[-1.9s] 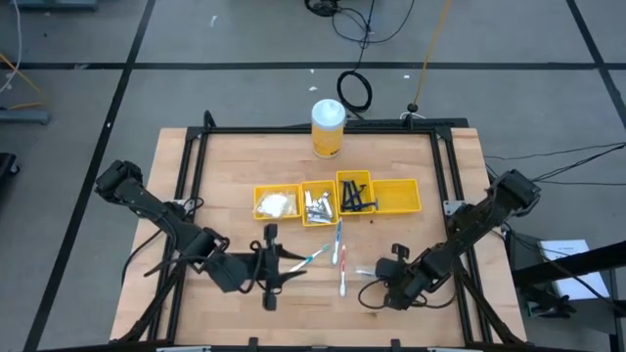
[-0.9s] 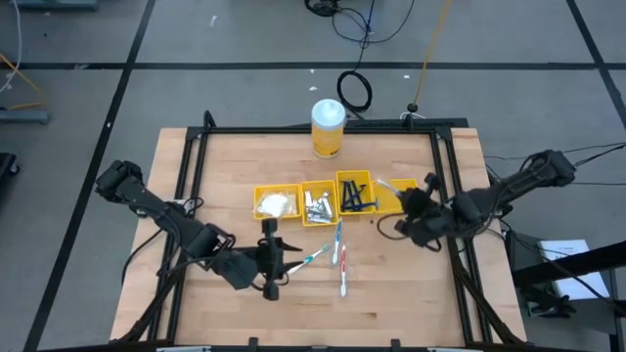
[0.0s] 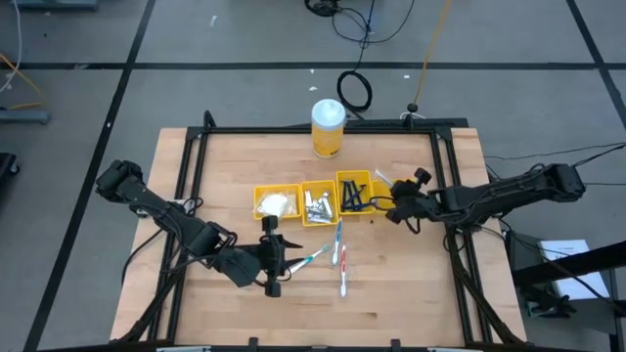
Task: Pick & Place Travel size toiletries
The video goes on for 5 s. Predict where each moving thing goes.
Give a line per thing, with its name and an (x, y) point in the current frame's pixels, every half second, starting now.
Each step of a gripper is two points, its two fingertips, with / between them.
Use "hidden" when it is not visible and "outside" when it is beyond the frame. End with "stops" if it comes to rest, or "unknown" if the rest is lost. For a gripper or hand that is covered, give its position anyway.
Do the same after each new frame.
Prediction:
teal and white toothbrush: (308, 259) (308, 259) (308, 259) (308, 259) (307, 258) (304, 252) (310, 244) (333, 236) (343, 235) (344, 235) (363, 222)
robot's left gripper: (305, 247)/(306, 257) (302, 246)/(303, 256) (302, 267)/(302, 277) (306, 254)/(308, 263) (302, 258)/(304, 265) (303, 259)/(303, 261) (316, 259)/(316, 261) (340, 234)/(340, 236) (352, 237)/(352, 239) (352, 235)/(351, 239) (355, 221)/(355, 239)
robot's right gripper: (390, 187)/(393, 184) (387, 191)/(394, 181) (377, 200)/(381, 188) (372, 226)/(371, 211) (372, 227)/(372, 212) (372, 227)/(372, 212) (373, 227)/(372, 213) (359, 242)/(356, 224) (349, 243)/(347, 226) (348, 235)/(348, 234) (346, 227)/(346, 226)

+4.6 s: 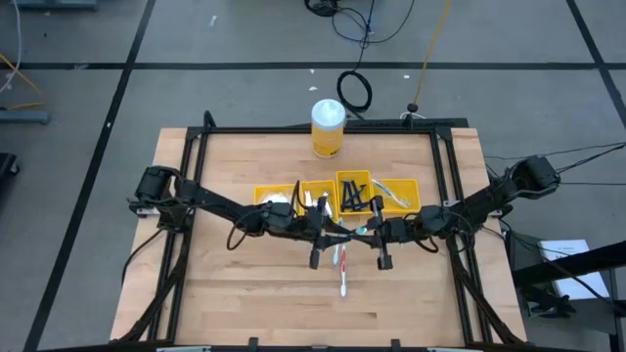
teal and white toothbrush: (344, 235) (368, 219) (392, 203) (404, 193) (400, 192) (395, 191) stops
blue and white toothbrush: (337, 242) (337, 242) (337, 242) (337, 242) (337, 242) (337, 242) (337, 242) (337, 242) (335, 244) (338, 252) (361, 268)
red and white toothbrush: (343, 271) (343, 271) (343, 271) (343, 271) (343, 271) (343, 271) (343, 271) (343, 271) (344, 272) (349, 280) (350, 282)
robot's left gripper: (352, 233)/(352, 238) (350, 218)/(351, 239) (321, 209)/(325, 232) (315, 208)/(321, 227) (314, 211)/(320, 230) (332, 240)/(338, 257) (330, 238)/(340, 251) (327, 245)/(338, 257) (319, 259)/(326, 267) (319, 271)/(320, 273) (340, 270)/(340, 273)
robot's right gripper: (348, 235)/(348, 234) (349, 218)/(349, 217) (385, 182)/(385, 182) (390, 185)/(392, 182) (385, 188)/(396, 175) (374, 203)/(379, 188) (374, 220)/(375, 202) (375, 222)/(375, 204) (375, 222)/(375, 204) (375, 222)/(375, 204) (374, 237)/(370, 217)

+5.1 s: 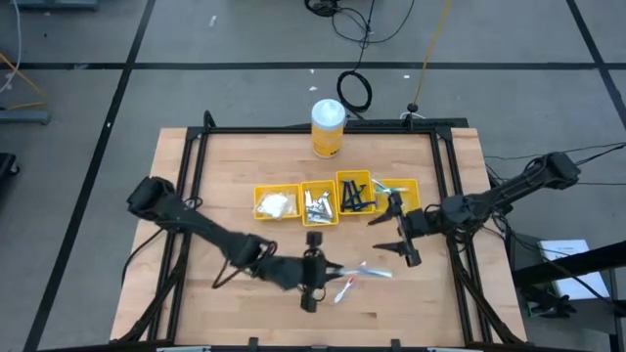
blue and white toothbrush: (367, 272) (372, 264) (377, 255) (377, 252) (377, 248) (382, 237) (393, 214) (399, 199) (396, 199) stops
robot's left gripper: (344, 268)/(344, 272) (358, 257)/(357, 260) (358, 252)/(357, 255) (360, 250)/(359, 253) (363, 251)/(361, 257) (363, 227)/(365, 245) (309, 216)/(317, 237) (299, 214)/(309, 231) (305, 217)/(314, 234) (306, 217)/(315, 234) (321, 247)/(327, 264)
robot's right gripper: (373, 244)/(368, 224) (368, 259)/(361, 239) (372, 262)/(364, 243) (373, 267)/(366, 251) (368, 258)/(367, 257) (359, 249)/(359, 249) (377, 185)/(378, 184) (396, 183)/(396, 182) (390, 186)/(400, 176) (377, 179)/(386, 167) (372, 217)/(368, 200)

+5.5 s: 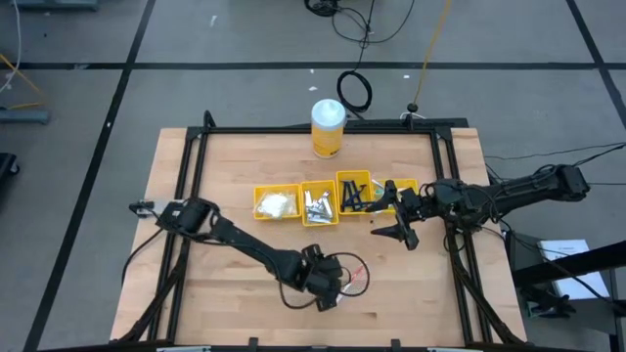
red and white toothbrush: (350, 282) (350, 282) (350, 282) (350, 282) (350, 282) (350, 281) (349, 277) (364, 241) (381, 198) (388, 185) (391, 185)
robot's left gripper: (330, 267)/(336, 285) (332, 279)/(338, 297) (337, 279)/(343, 297) (316, 271)/(319, 296) (283, 245)/(280, 268) (252, 217)/(247, 238) (251, 207)/(249, 227) stops
robot's right gripper: (372, 230)/(365, 211) (370, 231)/(364, 212) (370, 241)/(363, 223) (361, 273)/(354, 253) (342, 286)/(335, 268) (344, 296)/(337, 279) (341, 286)/(340, 285) (338, 265)/(338, 264) (372, 184)/(372, 183) (381, 176)/(382, 175) (382, 177)/(382, 176)

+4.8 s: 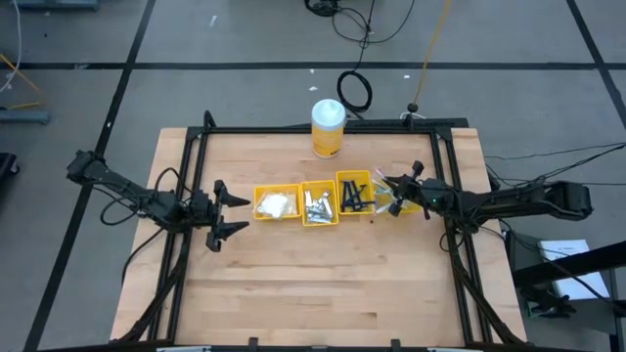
robot's left gripper: (252, 203)/(250, 222) (251, 202)/(251, 223) (251, 202)/(251, 223) (251, 202)/(251, 223) (251, 202)/(251, 223) (249, 198)/(249, 218) (230, 187)/(230, 205) (238, 195)/(240, 212) stops
robot's right gripper: (382, 177)/(383, 177) (382, 177)/(383, 175) (381, 179)/(385, 174) (378, 185)/(386, 169) (389, 194)/(388, 175) (406, 220)/(393, 199) (404, 225)/(392, 204) (402, 225)/(393, 203) (403, 219)/(397, 196) (394, 215)/(392, 194) (394, 216)/(392, 194)

